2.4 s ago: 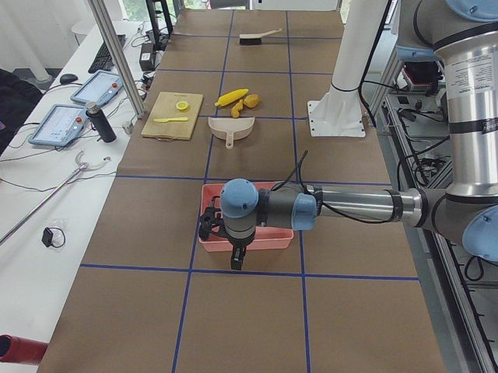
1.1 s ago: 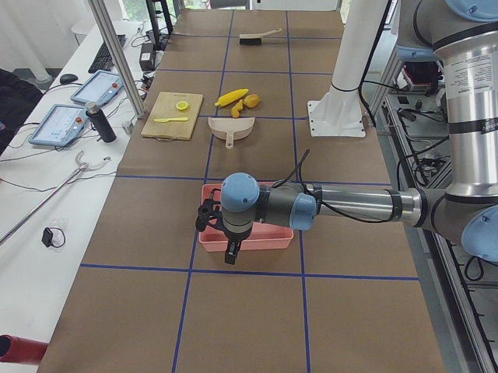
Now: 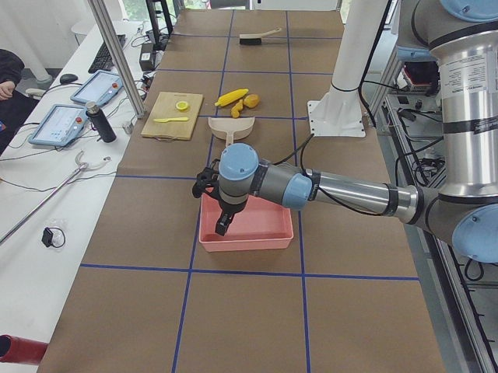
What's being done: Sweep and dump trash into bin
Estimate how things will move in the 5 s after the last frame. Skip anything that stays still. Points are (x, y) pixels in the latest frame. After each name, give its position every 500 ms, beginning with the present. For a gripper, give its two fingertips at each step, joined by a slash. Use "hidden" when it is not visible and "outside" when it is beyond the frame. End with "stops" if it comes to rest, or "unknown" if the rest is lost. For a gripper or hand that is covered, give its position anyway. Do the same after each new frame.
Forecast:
robot's left gripper: (223, 231)/(236, 207) (217, 181)/(234, 163) (216, 140)/(236, 129) (220, 126)/(240, 120) (217, 128)/(237, 125) (220, 134)/(239, 133) (224, 136)/(243, 135) stops
robot's right gripper: (259, 4)/outside (260, 4)/outside (260, 4)/outside (262, 7)/(264, 1) (263, 9)/(265, 4) (260, 21)/(263, 15) (260, 25)/(263, 20) (265, 27)/(268, 22) (269, 33)/(270, 26) (271, 35)/(271, 28) (272, 37)/(272, 31)

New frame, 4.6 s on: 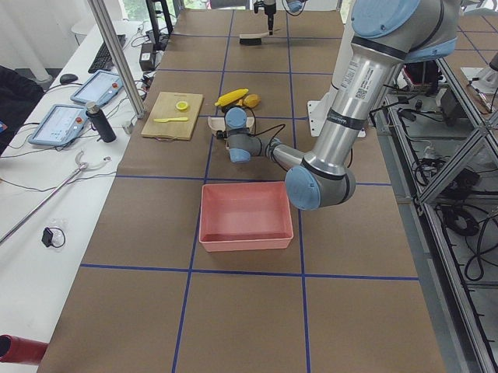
hand brush with black bristles: (256, 37) (256, 37) (256, 40) (257, 42) (255, 51) (253, 67) (251, 75) (251, 83) (250, 90) stops
robot's right gripper: (271, 35)/(271, 29) (272, 37)/(272, 31) (274, 37)/(274, 35) (276, 38)/(275, 36) (277, 47)/(276, 45) (272, 63)/(272, 61) (273, 75)/(272, 73) (272, 84)/(272, 82) (271, 88)/(271, 85) (272, 92)/(271, 89) (268, 87)/(268, 84)

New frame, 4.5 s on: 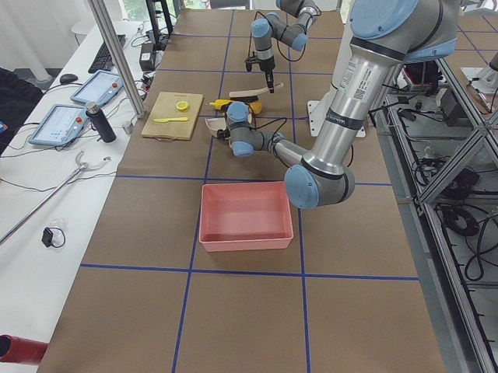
hand brush with black bristles: (250, 95) (250, 93) (249, 92) (249, 93) (248, 98) (246, 98) (244, 97) (247, 95) (254, 92) (260, 89) (266, 88)
yellow corn cob: (228, 104) (227, 105) (227, 105) (226, 106) (225, 108) (223, 113) (221, 118) (221, 119) (224, 117) (227, 115) (230, 115)
robot's left gripper: (224, 138)/(242, 135) (224, 138)/(242, 135) (224, 139)/(242, 136) (224, 139)/(241, 136) (224, 138)/(242, 134) (225, 138)/(241, 135) (228, 139)/(238, 137) (232, 138)/(234, 138) (233, 136)/(233, 136) (235, 132)/(236, 132) (239, 137)/(239, 137)
robot's right gripper: (272, 92)/(272, 89) (268, 87)/(268, 84) (266, 84)/(266, 81) (271, 89)/(271, 87) (269, 97)/(269, 94) (266, 102)/(265, 100) (264, 102)/(264, 99) (271, 85)/(271, 82) (279, 83)/(279, 80) (284, 85)/(285, 82) (286, 83)/(287, 80)

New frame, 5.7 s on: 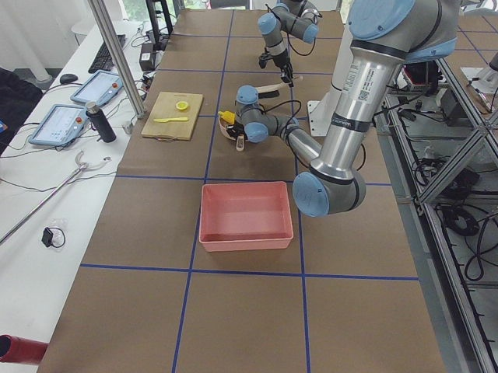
beige dustpan: (240, 128) (243, 130) (244, 130) (244, 130) (244, 127) (244, 121) (244, 115) (240, 122) (234, 142) (227, 163) (223, 178)
hand brush with black bristles: (273, 89) (272, 98) (267, 102) (260, 105) (256, 100) (253, 86) (250, 72) (249, 58) (250, 45) (250, 32) (251, 31)
yellow corn cob: (234, 119) (237, 120) (238, 120) (238, 120) (238, 117) (237, 111) (236, 105) (233, 111) (229, 131) (224, 151) (232, 171)
brown potato: (256, 110) hidden hidden hidden hidden hidden hidden hidden hidden (240, 145) (250, 162)
robot's left gripper: (240, 141)/(240, 141) (243, 142)/(243, 142) (243, 143)/(244, 143) (243, 142)/(244, 143) (244, 142)/(244, 142) (244, 139)/(245, 139) (246, 131)/(247, 132) (241, 123)/(241, 123) (231, 137)/(231, 137) (239, 173)/(239, 173) (242, 217)/(242, 217)
robot's right gripper: (291, 86)/(292, 83) (291, 95)/(292, 92) (288, 103)/(289, 99) (282, 104)/(283, 101) (272, 103)/(274, 100) (264, 93)/(266, 90) (270, 70)/(271, 67) (268, 53)/(268, 50) (266, 33)/(266, 30) (269, 27)/(269, 25) (271, 30)/(270, 28)

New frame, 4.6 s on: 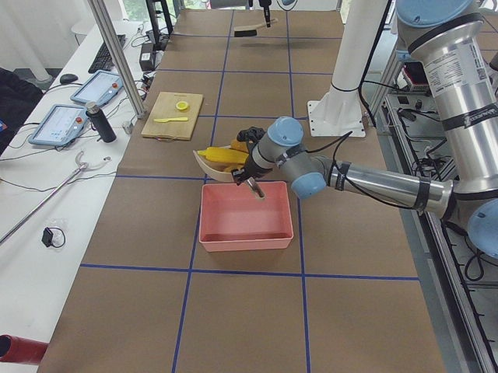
beige dustpan: (226, 167) (222, 181) (219, 195) (218, 202) (222, 190) (228, 175) (235, 154) (245, 139) (255, 133) stops
yellow corn cob: (223, 155) (234, 175) (246, 196) (256, 211) (260, 215) stops
ginger root: (229, 167) hidden hidden hidden hidden (222, 211) stops
brown potato: (240, 145) (253, 167) (265, 189) (274, 205) stops
robot's left gripper: (241, 183)/(241, 183) (242, 222)/(242, 222) (228, 226)/(228, 227) (213, 219)/(214, 219) (222, 213)/(222, 213) (229, 193)/(229, 193) (235, 169)/(236, 169) (247, 154)/(247, 154) (256, 147)/(257, 147) (257, 142)/(257, 142) (255, 140)/(255, 140)
robot's right gripper: (269, 28)/(269, 26) (271, 30)/(271, 29) (271, 31)/(271, 29) (271, 31)/(271, 30) (271, 32)/(271, 30) (271, 32)/(271, 30) (269, 33)/(268, 29) (263, 29)/(262, 23) (253, 17)/(252, 12) (249, 6)/outside (248, 3)/outside

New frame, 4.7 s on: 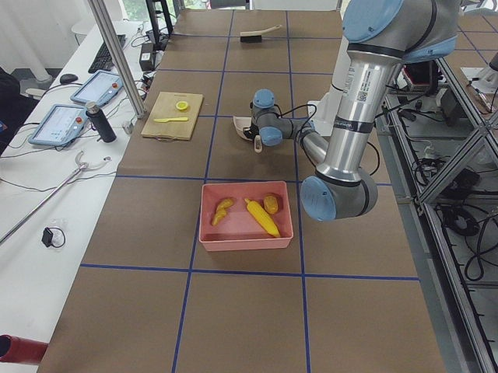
robot's left gripper: (257, 141)/(257, 141) (254, 141)/(254, 141) (249, 141)/(256, 142) (238, 140)/(257, 143) (215, 149)/(237, 151) (202, 183)/(222, 176) (201, 218)/(215, 197) (206, 240)/(214, 214) (236, 312)/(242, 278) (253, 325)/(253, 291) (245, 293)/(247, 263)

